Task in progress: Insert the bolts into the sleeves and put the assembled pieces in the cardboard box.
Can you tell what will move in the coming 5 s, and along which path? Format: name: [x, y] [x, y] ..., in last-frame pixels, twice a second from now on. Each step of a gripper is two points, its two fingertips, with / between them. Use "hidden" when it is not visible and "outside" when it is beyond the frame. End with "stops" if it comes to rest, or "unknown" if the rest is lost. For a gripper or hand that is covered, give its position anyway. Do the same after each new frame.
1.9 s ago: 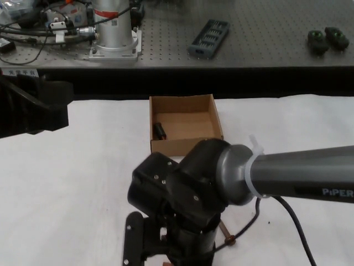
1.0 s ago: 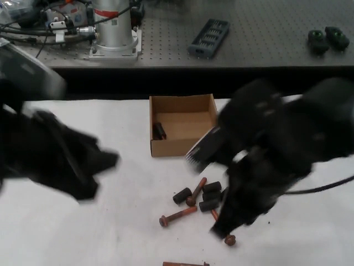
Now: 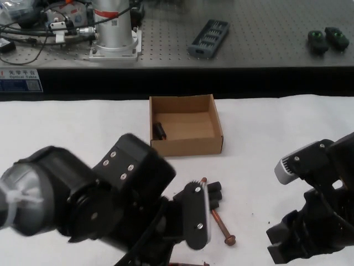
rusty bolt: [186, 265] [186, 265] [186, 265] [186, 265] hidden hidden hidden hidden hidden [219, 188] [186, 151]
left gripper: outside [168, 265]/[187, 258] [165, 265]/[181, 259] [169, 265]/[184, 259] [168, 265]/[180, 260] [166, 265]/[176, 261] [167, 265]/[175, 262] [169, 265]/[175, 262] [172, 265]/[176, 263] [220, 221]/[216, 213] [199, 164]/[193, 160]
right gripper: [272, 257]/[269, 237] [269, 255]/[265, 236] [268, 253]/[264, 233] [267, 249]/[262, 231] [266, 247]/[261, 229] [264, 245]/[259, 226] [264, 243]/[259, 225] [263, 243]/[258, 224] [263, 242]/[258, 223] [267, 235]/[264, 216] [247, 209]/[251, 200]

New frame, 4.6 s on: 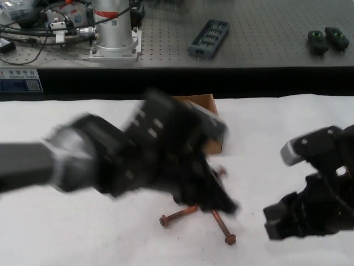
rusty bolt: [219, 188] [178, 142] [137, 95] [114, 114] [99, 105] [97, 103] stops
rusty bolt: [223, 228] [223, 228] [223, 228] [224, 228] [224, 230] [224, 234] [226, 240] [227, 244] stops
black sleeve: hidden hidden [209, 205] [209, 205] [210, 207] [210, 211] [213, 217] [221, 223] [222, 222] stops
black sleeve: hidden hidden [212, 196] [212, 196] [212, 197] hidden hidden hidden hidden hidden [208, 205]
left gripper: [232, 209]/[226, 200] [191, 153]/[185, 150] [149, 96]/[144, 100] [125, 111]/[120, 117] [110, 101]/[106, 108] [108, 99]/[104, 105] stops
right gripper: [268, 233]/[265, 214] [242, 204]/[248, 197] [217, 175]/[230, 179] [197, 178]/[214, 186] [191, 196]/[209, 205] [188, 208]/[208, 214] [189, 221]/[211, 223] [195, 231]/[218, 231] [191, 225]/[213, 224] [189, 213]/[210, 211] [196, 214]/[219, 214]

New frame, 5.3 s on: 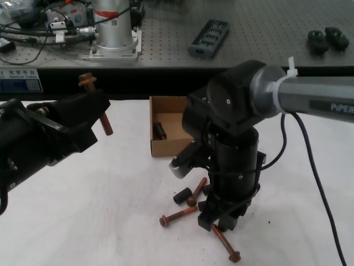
rusty bolt: [97, 103] [97, 103] [97, 103] [97, 103] [97, 103] [97, 103] [97, 103] [97, 103] [96, 102] [95, 102] [109, 96]
rusty bolt: [226, 243] [226, 243] [226, 243] [226, 243] [226, 243] [224, 242] [219, 222] [231, 240] stops
black sleeve: [223, 222] [221, 218] [218, 215] [216, 214] [214, 214] [211, 214] [208, 213] [208, 213] [202, 202] [197, 191] [204, 193]
black sleeve: [208, 205] hidden hidden hidden hidden hidden hidden hidden hidden [202, 193] [202, 193]
left gripper: [108, 99]/[104, 105] [108, 99]/[104, 105] [108, 99]/[104, 105] [108, 99]/[104, 105] [108, 99]/[104, 105] [108, 99]/[104, 105] [108, 99]/[104, 105] [108, 99]/[104, 105] [107, 99]/[103, 105] [106, 98]/[102, 104] [119, 91]/[115, 98]
right gripper: [204, 228]/[228, 227] [201, 226]/[223, 224] [198, 224]/[218, 221] [194, 225]/[216, 221] [192, 226]/[214, 223] [187, 222]/[212, 223] [182, 218]/[208, 221] [182, 218]/[208, 221] [184, 204]/[204, 209] [186, 191]/[200, 198] [197, 195]/[204, 194]

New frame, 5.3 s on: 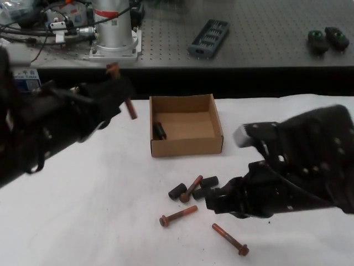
rusty bolt: [123, 90] [158, 99] [190, 110] [200, 124] [200, 119] [194, 110] [190, 122] [186, 133] [188, 131] [191, 127] [192, 131]
black sleeve: [213, 198] [208, 202] [204, 215] [209, 195] [208, 190] [203, 184] [202, 180] [202, 176] [201, 181] stops
left gripper: [132, 85]/[128, 92] [167, 94]/[164, 100] [199, 106]/[195, 111] [210, 119]/[206, 124] [210, 116]/[207, 121] [204, 107]/[201, 112] [199, 118]/[196, 123] [195, 129]/[192, 134] [197, 127]/[194, 132] [200, 122]/[196, 128] [201, 126]/[197, 132]
right gripper: [209, 205]/[210, 196] [203, 210]/[204, 200] [199, 226]/[200, 214] [204, 204]/[205, 194] [202, 197]/[204, 188] [197, 191]/[198, 182] [196, 187]/[197, 178] [195, 183]/[197, 174] [194, 189]/[196, 180] stops

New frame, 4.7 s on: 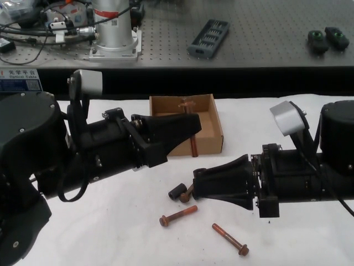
rusty bolt: [191, 127] [192, 133] [194, 139] [194, 141] [193, 140] [191, 141] [191, 143] [193, 146] [194, 146] [195, 144] [199, 144]
black sleeve: [200, 180] [200, 180] [200, 180] [201, 185] [202, 192] [202, 193] [202, 190] [200, 185] stops
left gripper: [200, 122]/[196, 128] [201, 128]/[198, 134] [203, 134]/[200, 140] [203, 136]/[200, 142] [203, 135]/[199, 141] [201, 136]/[198, 142] [201, 139]/[197, 144] [203, 141]/[199, 146] [203, 140]/[200, 146] [204, 138]/[201, 144] [209, 139]/[206, 144]
right gripper: [194, 188]/[196, 178] [194, 188]/[196, 179] [194, 189]/[196, 179] [195, 193]/[196, 184] [196, 200]/[197, 190] [196, 201]/[197, 192] [196, 198]/[197, 189] [195, 193]/[196, 184] stops

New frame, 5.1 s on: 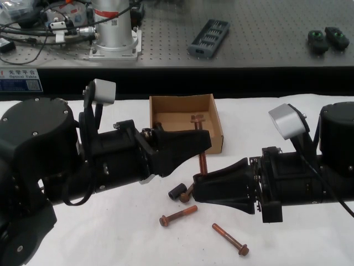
rusty bolt: [200, 145] [198, 140] [197, 146] [197, 146] [197, 145] [195, 145] [196, 148] [197, 153] [197, 161] [197, 169] [198, 176]
black sleeve: [200, 184] [200, 186] [200, 186] [200, 183] [200, 179] [199, 175] [200, 177] [200, 183] [200, 185] stops
left gripper: [210, 139]/[207, 145] [208, 134]/[204, 140] [206, 140]/[203, 145] [206, 140]/[203, 145] [206, 140]/[203, 145] [205, 139]/[202, 145] [205, 143]/[202, 148] [206, 149]/[203, 154] [207, 157]/[203, 162] [207, 165]/[204, 169] [209, 167]/[202, 172]
right gripper: [195, 192]/[196, 183] [195, 193]/[196, 184] [195, 193]/[196, 184] [195, 191]/[196, 182] [194, 187]/[196, 177] [193, 182]/[195, 173] [193, 185]/[195, 175] [194, 191]/[196, 182] [194, 193]/[196, 183] stops

